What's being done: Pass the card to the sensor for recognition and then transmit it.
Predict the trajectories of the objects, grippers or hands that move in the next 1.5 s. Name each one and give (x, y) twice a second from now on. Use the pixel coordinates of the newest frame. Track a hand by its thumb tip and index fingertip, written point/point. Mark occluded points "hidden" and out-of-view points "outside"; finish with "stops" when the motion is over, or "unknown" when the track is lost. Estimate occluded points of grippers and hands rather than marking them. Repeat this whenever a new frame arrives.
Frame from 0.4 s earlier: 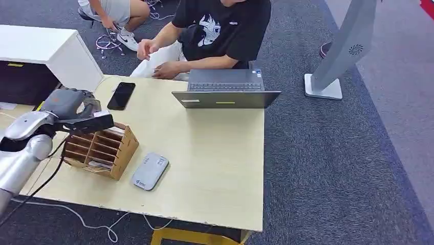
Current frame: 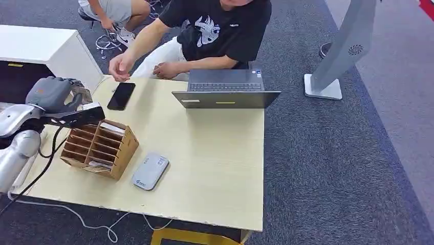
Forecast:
small card: (81, 93) (30, 66) (41, 67) (50, 69)
robot hand: (79, 96)/(81, 87) (25, 67)/(24, 56) (38, 70)/(38, 62) (49, 72)/(49, 64)
human hand on the left: (121, 70)/(117, 78) (50, 61)/(46, 85) (48, 66)/(49, 76) (54, 67)/(57, 74)
bystander's hand: (113, 28)/(111, 31) (116, 28)/(114, 32) (110, 30)/(107, 35) (106, 29)/(103, 34)

